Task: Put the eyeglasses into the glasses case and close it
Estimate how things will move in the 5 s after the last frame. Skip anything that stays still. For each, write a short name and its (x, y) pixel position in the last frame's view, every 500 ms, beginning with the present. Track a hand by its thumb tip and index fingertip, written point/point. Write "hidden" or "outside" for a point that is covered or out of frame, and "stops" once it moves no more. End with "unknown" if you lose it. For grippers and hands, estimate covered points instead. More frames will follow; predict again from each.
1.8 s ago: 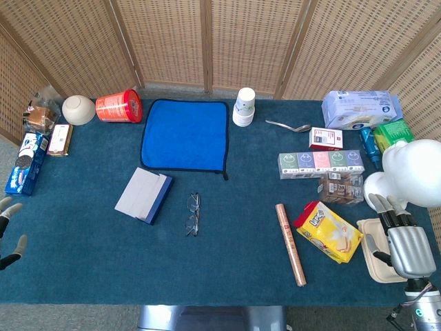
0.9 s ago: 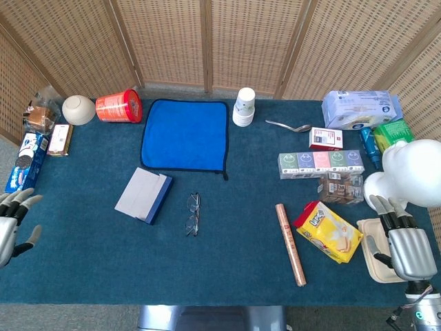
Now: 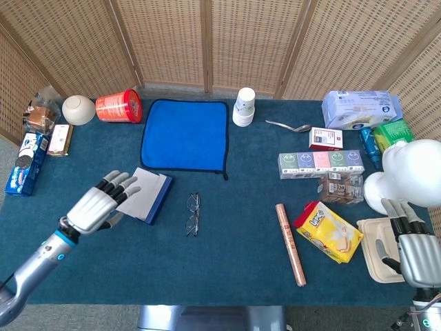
wire-frame eyeglasses: (193, 214) (193, 214) (193, 214) (193, 214) (193, 214) (194, 215) (197, 217) (198, 220) (197, 218) (186, 208) (154, 197)
left robot hand: (122, 214)/(140, 188) (149, 213)/(172, 194) (175, 210)/(198, 196) (186, 214)/(206, 202) (193, 216)/(212, 206) (195, 217)/(215, 207) (197, 218)/(216, 209) (197, 220)/(214, 213) (195, 219)/(210, 211) (184, 208)/(198, 198) (151, 195)/(163, 184)
right robot hand: (378, 240)/(382, 199) (387, 242)/(393, 201) (400, 246)/(409, 203) (406, 248)/(417, 206) (410, 250)/(423, 208) (415, 251)/(429, 209) (416, 252)/(431, 210) (416, 252)/(430, 210) (414, 252)/(429, 209) (409, 249)/(423, 207) (397, 243)/(408, 202)

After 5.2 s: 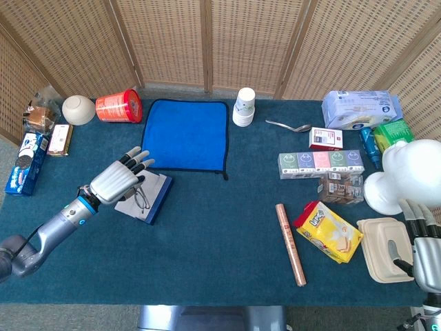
wire-frame eyeglasses: (137, 193) (124, 194) (128, 197) (129, 197) (129, 197) (129, 197) (129, 197) (129, 197) (130, 197) (136, 199) (144, 197)
left robot hand: (134, 191)/(144, 179) (123, 192)/(132, 181) (128, 194)/(137, 182) (131, 190)/(149, 172) (106, 192)/(125, 168) (97, 197)/(116, 167) (107, 190)/(127, 162) (106, 187)/(125, 158) (113, 185)/(132, 157) (131, 181)/(150, 154) (147, 179)/(168, 153)
right robot hand: (391, 241)/(400, 199) (387, 239)/(396, 198) (389, 239)/(398, 199) (392, 240)/(402, 199) (385, 237)/(393, 196) (383, 236)/(391, 196) (391, 241)/(401, 199) (389, 240)/(399, 200) (390, 241)/(400, 200) (394, 242)/(406, 202) (398, 245)/(411, 204)

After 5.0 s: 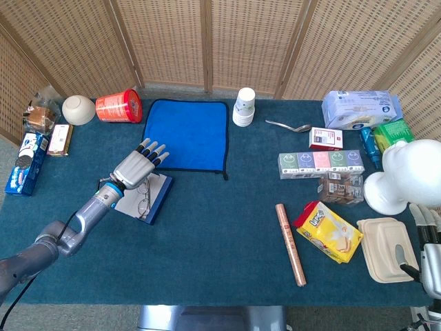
wire-frame eyeglasses: (144, 197) (144, 197) (144, 197) (146, 198) (149, 199) (150, 200) (151, 200) (153, 200) stops
left robot hand: (147, 179)/(168, 153) (136, 177)/(159, 150) (135, 184)/(157, 158) (147, 182)/(166, 160) (160, 179)/(175, 162) (160, 185)/(174, 167) (153, 200)/(175, 175) (154, 203)/(182, 177) (155, 205)/(180, 179) (151, 212)/(172, 188) (146, 222)/(167, 197)
right robot hand: (398, 245)/(411, 204) (394, 243)/(406, 203) (394, 244)/(406, 203) (399, 246)/(412, 206) (402, 249)/(416, 208) (403, 250)/(417, 209) (404, 250)/(419, 210) (406, 252)/(422, 211) (405, 252)/(420, 211) (400, 251)/(415, 211) (398, 251)/(412, 211)

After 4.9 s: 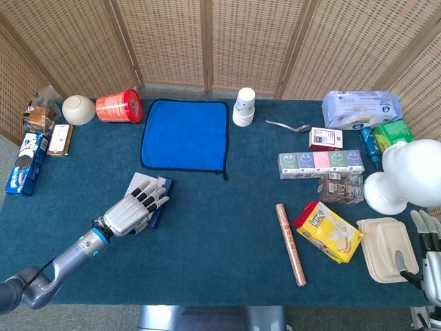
wire-frame eyeglasses: (154, 203) (154, 203) (155, 202) (161, 199) (172, 197) (172, 197) (172, 197) (172, 197) (172, 197) (170, 199) (158, 214)
blue and grey glasses case: (145, 200) (145, 200) (146, 199) (151, 199) (162, 200) (162, 200) (162, 200) (162, 200) (162, 200) (161, 203) (152, 224)
left robot hand: (147, 222)/(168, 198) (144, 223)/(163, 192) (140, 222)/(159, 191) (151, 222)/(170, 192) (187, 214)/(207, 183) (189, 201)/(198, 168) (192, 193)/(196, 166) (193, 192)/(198, 168) (194, 189)/(199, 165) (193, 193)/(197, 170) (169, 212)/(175, 187)
right robot hand: (398, 251)/(412, 211) (398, 253)/(413, 213) (398, 254)/(414, 214) (401, 255)/(417, 215) (413, 262)/(433, 223) (412, 262)/(432, 223) (414, 263)/(436, 224) (415, 263)/(439, 225) (418, 265)/(440, 227) (419, 265)/(440, 228) (409, 261)/(428, 222)

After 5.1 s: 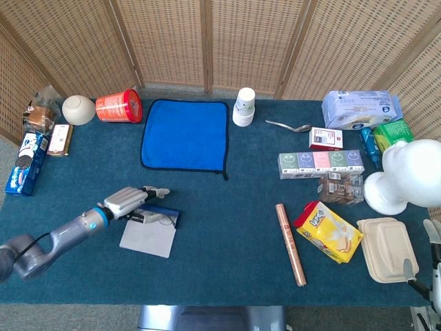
wire-frame eyeglasses: (154, 218) (150, 225) (149, 226) (153, 230) (158, 236) (160, 243) (159, 247) (159, 248) (158, 248) (158, 248) (153, 257)
blue and grey glasses case: (150, 230) (150, 238) (150, 239) (152, 243) (157, 249) (158, 256) (158, 261) (158, 262) (158, 262) (158, 263) (152, 271)
left robot hand: (163, 216)/(170, 191) (149, 227)/(156, 203) (144, 232)/(150, 207) (151, 240)/(158, 213) (161, 248)/(170, 220) (163, 255)/(172, 227) (160, 261)/(170, 232) (157, 264)/(166, 231) (156, 259)/(165, 226) (165, 270)/(174, 236) (160, 279)/(169, 245)
right robot hand: (407, 259)/(425, 220) (403, 258)/(420, 219) (399, 257)/(416, 218) (404, 259)/(422, 220) (409, 261)/(429, 222) (409, 261)/(429, 221) (408, 260)/(428, 221) (410, 261)/(431, 222) (415, 264)/(439, 226) (419, 268)/(440, 230) (418, 268)/(440, 230)

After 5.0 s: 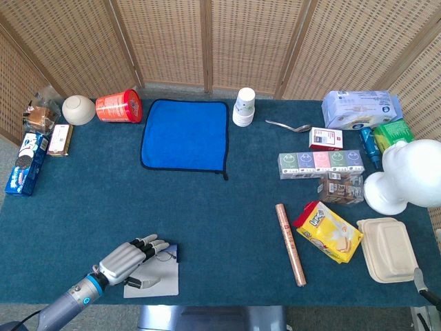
wire-frame eyeglasses: (153, 257) (152, 258) (153, 261) (155, 265) (156, 267) (158, 270) (157, 273) stops
blue and grey glasses case: (152, 271) (150, 273) (151, 275) (154, 280) (155, 282) (156, 284) (154, 288) stops
left robot hand: (160, 279)/(169, 245) (152, 282)/(159, 247) (145, 285)/(152, 250) (150, 289)/(157, 254) (153, 290)/(160, 254) (161, 294)/(170, 258) (158, 297)/(166, 262) (147, 289)/(152, 249) (121, 288)/(127, 250) (112, 297)/(123, 265) (111, 311)/(127, 277)
right robot hand: (418, 268)/(440, 230) (417, 269)/(440, 231) (420, 270)/(440, 233) (424, 272)/(440, 237) (425, 274)/(440, 239) (431, 278)/(440, 243) (431, 278)/(440, 243) (414, 268)/(428, 229) (386, 251)/(396, 211) (362, 238)/(365, 198) (350, 233)/(351, 193)

